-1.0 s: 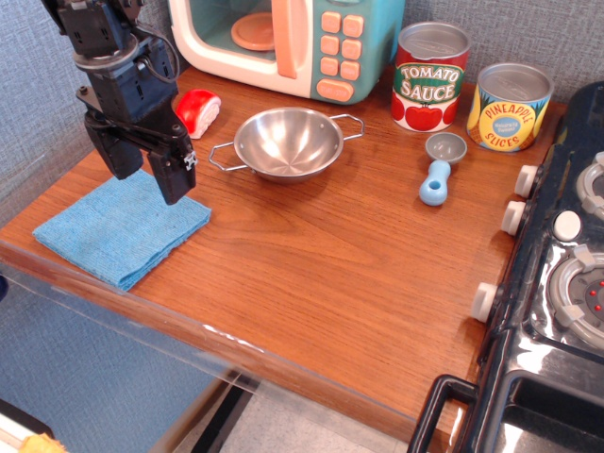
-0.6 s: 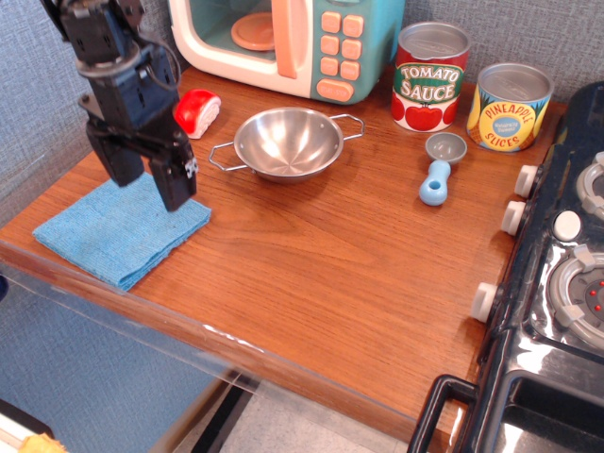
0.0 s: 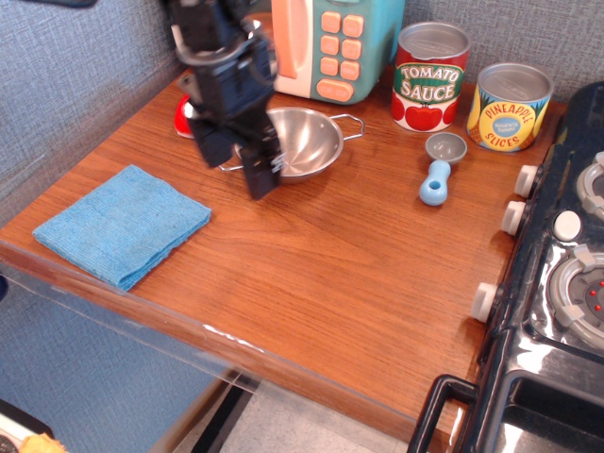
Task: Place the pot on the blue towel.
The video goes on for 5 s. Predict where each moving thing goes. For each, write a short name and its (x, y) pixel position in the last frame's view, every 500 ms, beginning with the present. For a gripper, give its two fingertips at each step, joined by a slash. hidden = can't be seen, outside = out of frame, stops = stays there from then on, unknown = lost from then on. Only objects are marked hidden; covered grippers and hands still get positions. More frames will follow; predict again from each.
silver two-handled pot: (288, 144) (288, 144) (288, 144) (283, 146) (276, 145) (265, 141) (243, 107) (144, 144) (71, 198) (93, 197) (113, 198)
black robot gripper: (218, 163)/(261, 194) (279, 124)/(320, 153) (289, 153)/(330, 176) (282, 174)/(319, 195) (293, 176)/(312, 190) (282, 155)/(300, 169) (255, 102)/(272, 116) (158, 134)/(176, 149) (88, 193)/(107, 208) (115, 193)/(133, 206) (135, 203)/(158, 212)

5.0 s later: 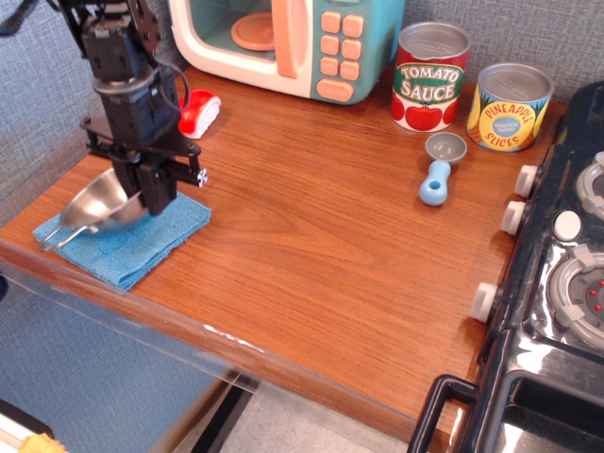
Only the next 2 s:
silver two-handled pot: (113, 198) (121, 200) (128, 202) stops
black robot gripper: (135, 203)/(158, 212) (140, 191)/(177, 203) (149, 165)/(201, 179) (169, 154)/(222, 175) (173, 145)/(229, 169)

